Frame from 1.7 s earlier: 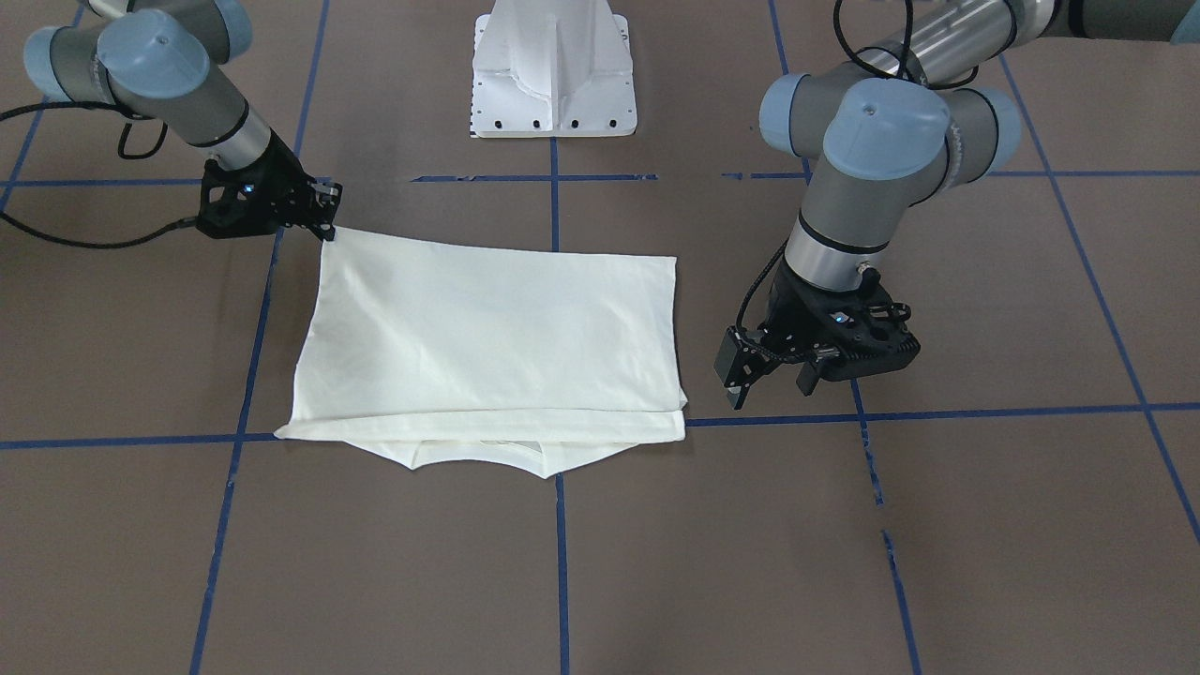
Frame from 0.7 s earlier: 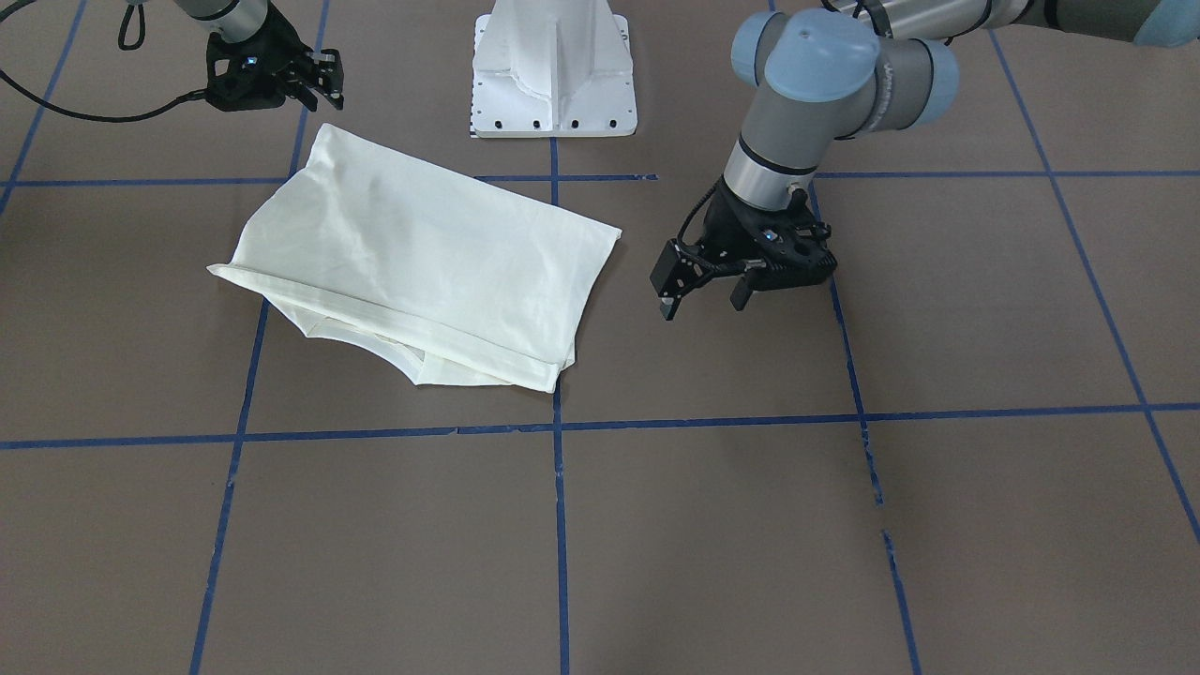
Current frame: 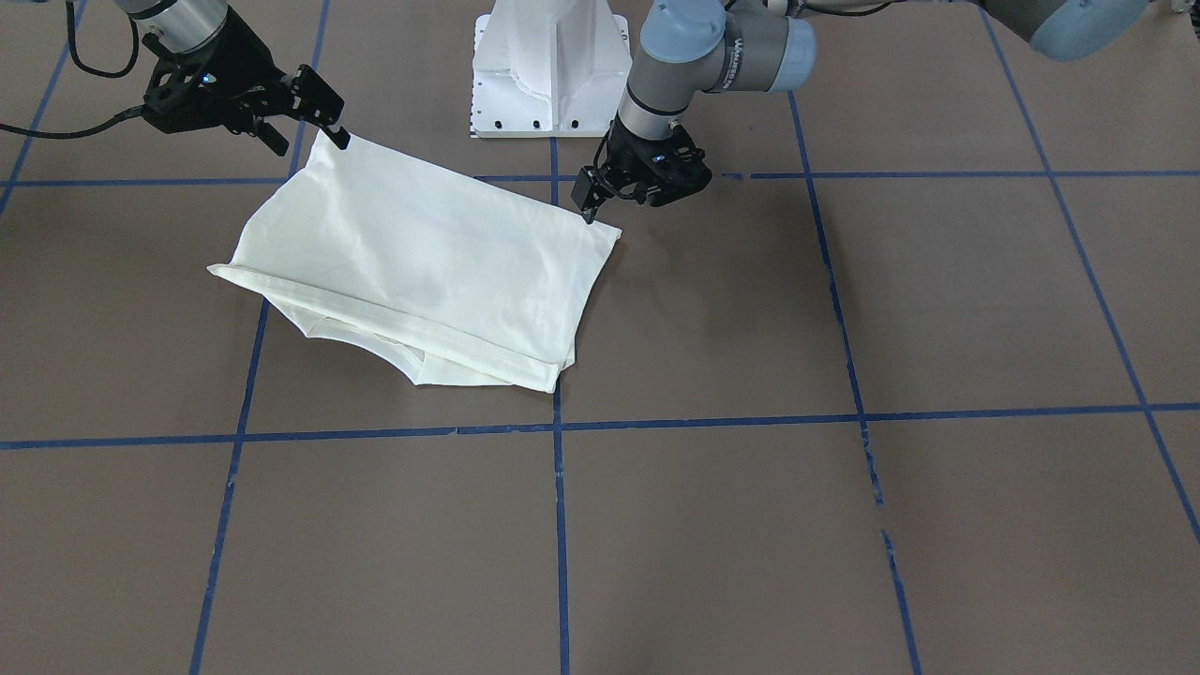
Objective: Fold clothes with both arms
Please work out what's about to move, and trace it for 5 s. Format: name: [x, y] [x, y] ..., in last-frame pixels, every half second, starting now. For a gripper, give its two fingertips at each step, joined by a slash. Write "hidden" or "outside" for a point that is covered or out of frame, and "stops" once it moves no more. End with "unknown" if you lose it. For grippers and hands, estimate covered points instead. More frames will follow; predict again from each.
white T-shirt: [424, 266] [424, 266] [424, 266] [433, 271] [473, 292] [508, 317] [532, 355] [553, 388] stops
robot's left gripper: [636, 204]/[587, 221] [631, 215]/[589, 232] [619, 226]/[589, 238] [609, 243]/[608, 244] [657, 308]/[656, 309] [681, 421]/[680, 422] [667, 506]/[666, 506] [664, 531]/[662, 532] [722, 548]/[680, 559] [763, 446]/[694, 459] [783, 384]/[714, 394]
robot's right gripper: [346, 147]/[290, 154] [344, 156]/[287, 163] [343, 158]/[286, 165] [342, 158]/[285, 165] [339, 162]/[282, 167] [336, 172]/[279, 176] [332, 182]/[276, 184] [334, 188]/[277, 190] [353, 208]/[296, 209] [397, 225]/[336, 222] [487, 227]/[424, 221]

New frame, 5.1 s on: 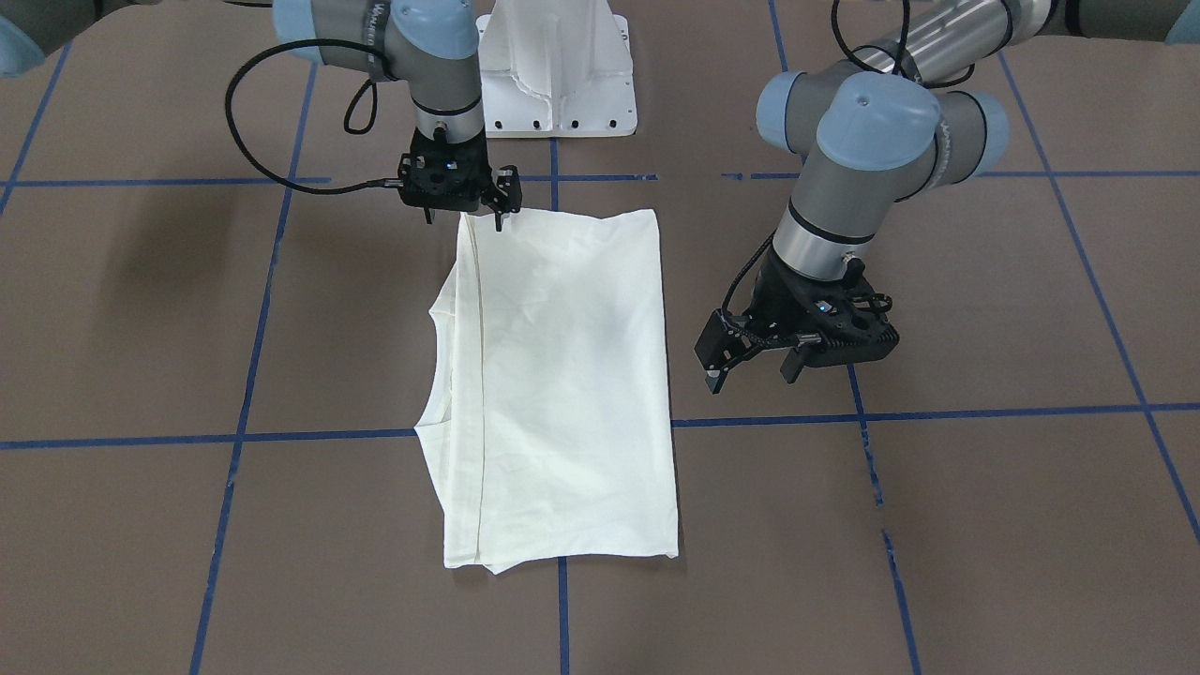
robot's left gripper: [784, 380]/[714, 389] [778, 374]/[709, 382] [773, 371]/[705, 378] [769, 367]/[701, 374] [759, 363]/[691, 369] [754, 361]/[686, 366] [725, 330]/[663, 337] [674, 248]/[625, 263] [663, 208]/[621, 230] stops
robot's right gripper: [497, 229]/[434, 223] [492, 237]/[431, 231] [479, 236]/[418, 230] [472, 240]/[411, 234] [453, 248]/[391, 242] [424, 259]/[360, 251] [445, 247]/[377, 244] [477, 223]/[408, 226] stops

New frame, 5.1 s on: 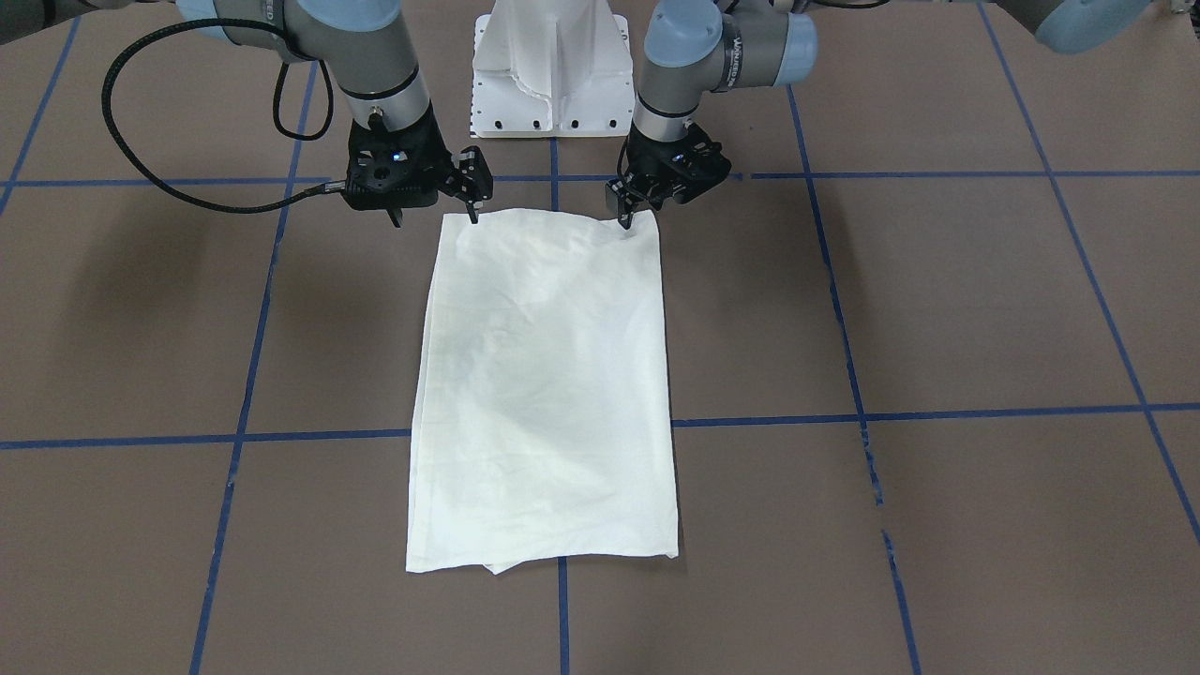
robot's left gripper: [655, 207]/[622, 226] [658, 220]/[632, 236] [660, 223]/[634, 239] [655, 222]/[632, 237] [644, 226]/[641, 227] [641, 214]/[640, 215] [636, 199]/[635, 199] [633, 196]/[632, 197] stops
robot's right gripper: [474, 221]/[404, 225] [473, 222]/[403, 225] [472, 222]/[402, 225] [469, 223]/[400, 227] [469, 224]/[398, 227] [469, 222]/[399, 225] [484, 210]/[417, 206] [511, 208]/[454, 196] [505, 229]/[453, 211] [499, 228]/[448, 209] [493, 227]/[442, 207]

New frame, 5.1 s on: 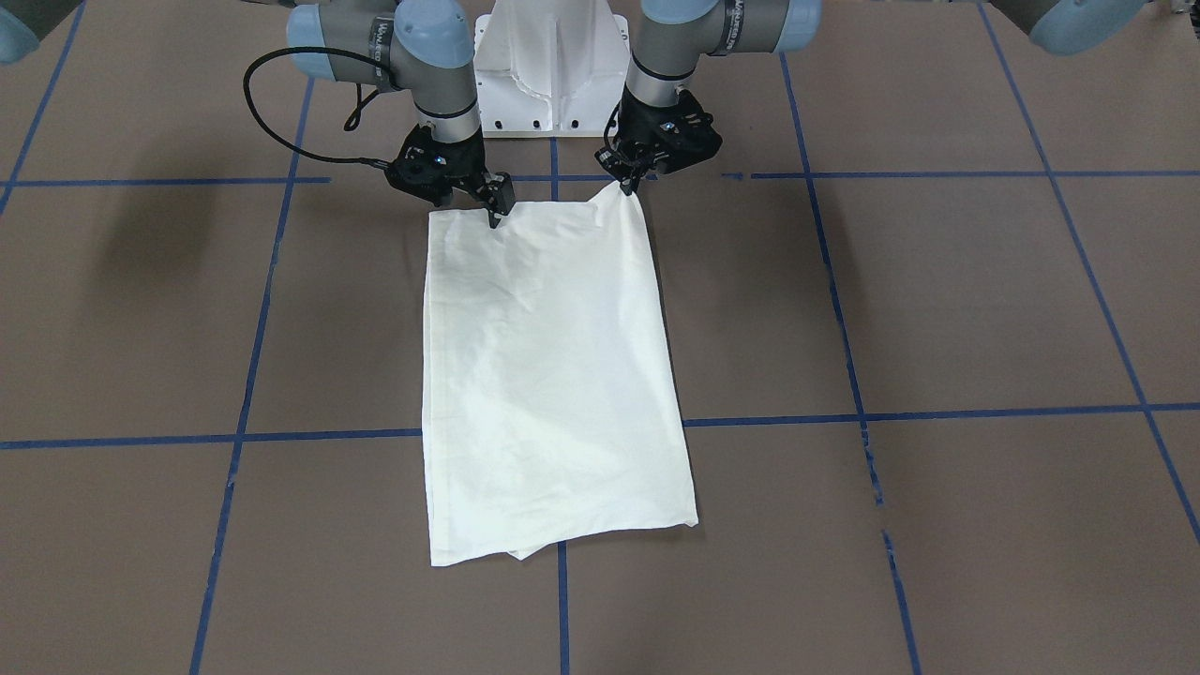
white T-shirt: [551, 379] [551, 379] [551, 379] [551, 379] [554, 354] [556, 328] [559, 302] [562, 326] [567, 354] [572, 373] [578, 380]
robot's left gripper: [626, 193]/[625, 193] [626, 193]/[625, 194] [626, 193]/[625, 194] [626, 192]/[625, 193] [621, 169]/[620, 169] [626, 113]/[625, 113] [625, 116]/[624, 116] [636, 188]/[635, 188] [650, 296]/[649, 296] [688, 407]/[686, 408] [730, 437]/[692, 452]
robot's right gripper: [493, 227]/[442, 207] [488, 226]/[453, 213] [477, 229]/[460, 223] [470, 230]/[468, 229] [476, 202]/[474, 202] [478, 144]/[476, 144] [489, 170]/[487, 170] [487, 245]/[485, 244] [508, 344]/[506, 343] [504, 428]/[482, 418] [495, 455]/[434, 430]

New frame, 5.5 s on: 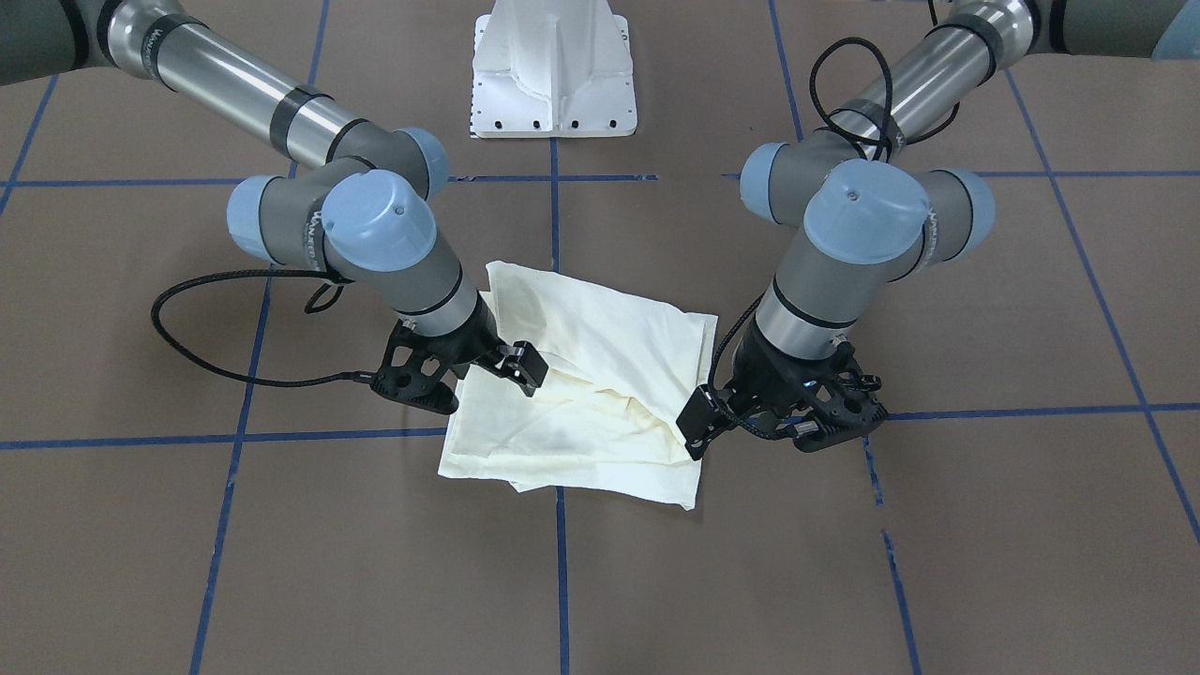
robot's left gripper: [759, 434]/[694, 453] [766, 429]/[700, 448] [766, 425]/[700, 443] [765, 425]/[699, 443] [764, 425]/[698, 443] [767, 425]/[701, 444] [788, 409]/[723, 418] [954, 407]/[883, 404] outside/[1190, 368] outside outside
robot's right gripper: [530, 392]/[468, 377] [551, 350]/[492, 339] [535, 344]/[515, 341] [521, 353]/[514, 352] [495, 377]/[493, 377] [470, 397]/[460, 395] [441, 421]/[382, 412] [234, 462]/[154, 461] outside outside outside

